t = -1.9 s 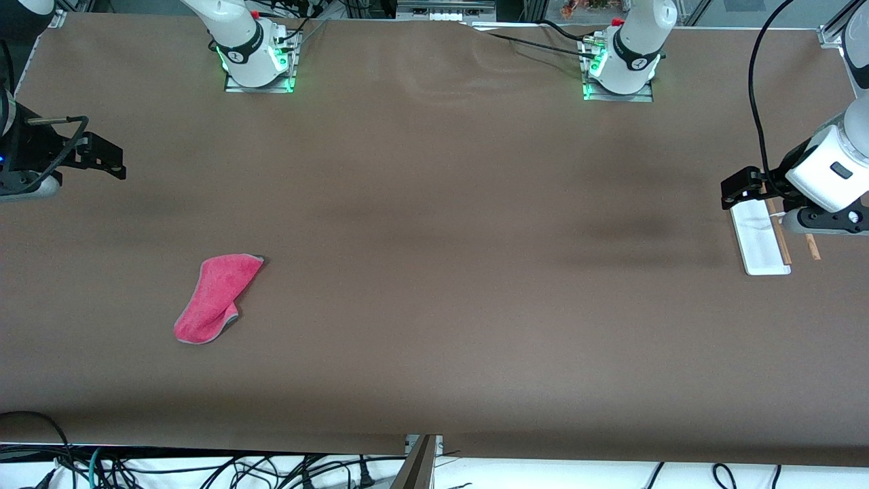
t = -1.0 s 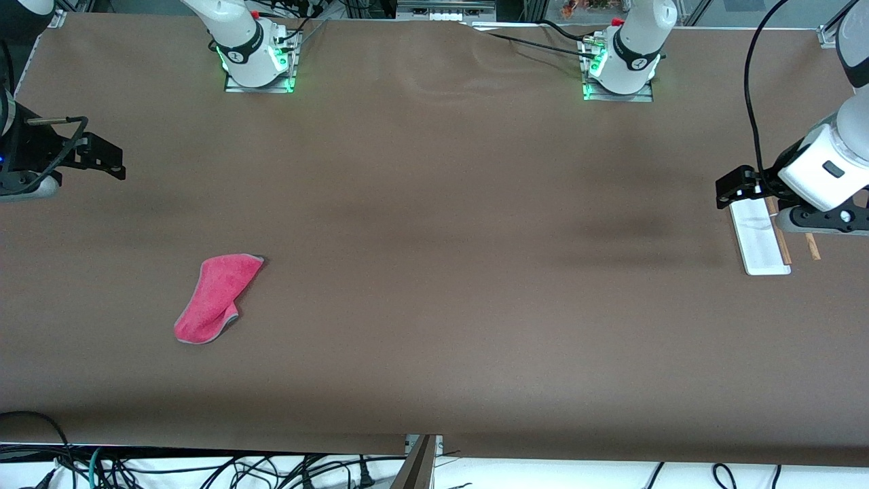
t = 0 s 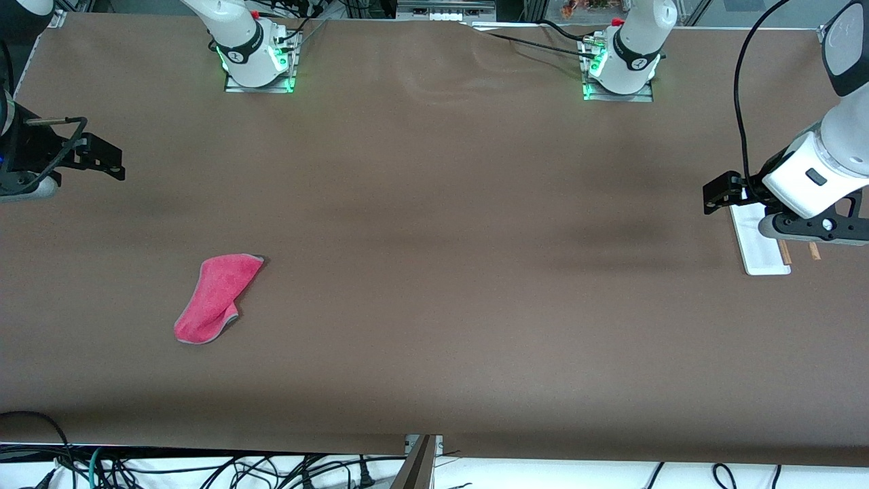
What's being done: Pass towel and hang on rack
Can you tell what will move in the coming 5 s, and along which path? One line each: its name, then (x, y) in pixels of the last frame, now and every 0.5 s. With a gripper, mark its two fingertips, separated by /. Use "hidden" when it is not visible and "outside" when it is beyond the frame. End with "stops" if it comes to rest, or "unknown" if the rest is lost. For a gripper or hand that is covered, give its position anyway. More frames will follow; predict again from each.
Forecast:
pink towel: (217, 296) (217, 296) (217, 296) (217, 296) (217, 296) (217, 296) (218, 296) (219, 296) (224, 302) (231, 308) (257, 304)
robot's left gripper: (708, 210)/(764, 215) (700, 209)/(755, 215) (688, 207)/(743, 214) stops
robot's right gripper: (61, 180)/(120, 175) (62, 181)/(121, 175) (75, 205)/(131, 199) (122, 262)/(171, 255) (171, 300)/(213, 294) (203, 317)/(241, 310) (211, 319)/(248, 312) (223, 317)/(244, 314) (229, 321)/(230, 321) (212, 321)/(214, 321) (231, 315)/(233, 314)

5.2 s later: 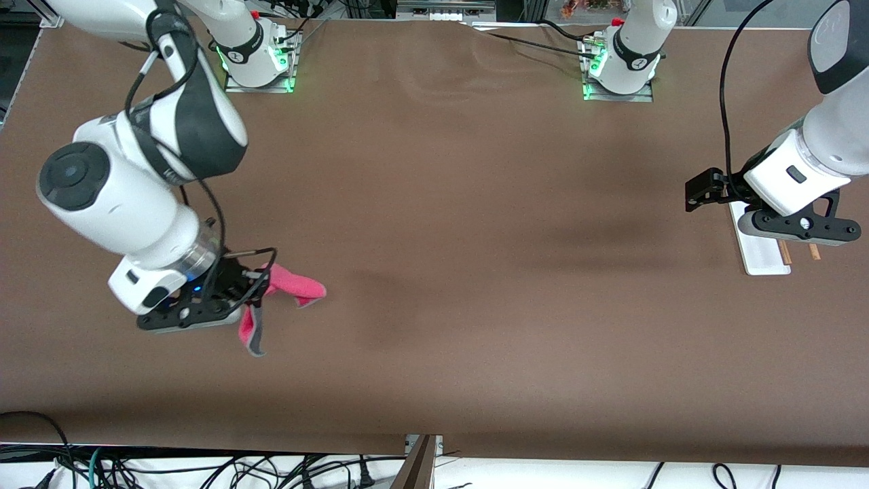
pink towel: (274, 299) (345, 272) (391, 263) (430, 256) (462, 239) (473, 231) (485, 223) (485, 223) (485, 222) (485, 222) (506, 230)
robot's left gripper: (690, 207)/(744, 215) (690, 207)/(745, 215) (692, 208)/(746, 215) (678, 211)/(731, 219) (662, 222)/(711, 230) (576, 220)/(615, 238) (549, 207)/(571, 242) (522, 190)/(534, 231) (511, 190)/(523, 233) (507, 206)/(513, 226) (516, 220)/(516, 222)
robot's right gripper: (254, 303)/(256, 303) (327, 275)/(329, 275) (378, 260)/(380, 260) (418, 248)/(419, 248) (448, 234)/(450, 234) (473, 214)/(475, 214) stops

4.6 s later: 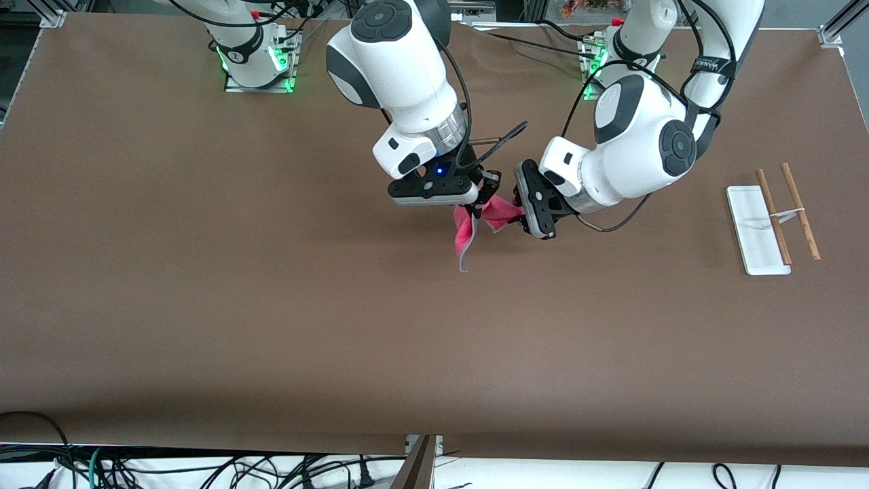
pink towel: (485, 221) (515, 233) (545, 244) (666, 239) (749, 227) (784, 215) stops
robot's left gripper: (508, 211)/(512, 222) (523, 225)/(524, 226) (573, 225)/(573, 227) (688, 224)/(689, 225) (785, 211)/(785, 212) (829, 195)/(830, 197) (832, 192)/(832, 193) (847, 196)/(855, 217) outside outside outside
robot's right gripper: (475, 216)/(477, 216) (465, 218)/(484, 218) (396, 243)/(446, 239) (263, 282)/(313, 269) (136, 264)/(191, 254) (65, 218)/(123, 210) (38, 175)/(98, 171) (49, 175)/(108, 170) stops

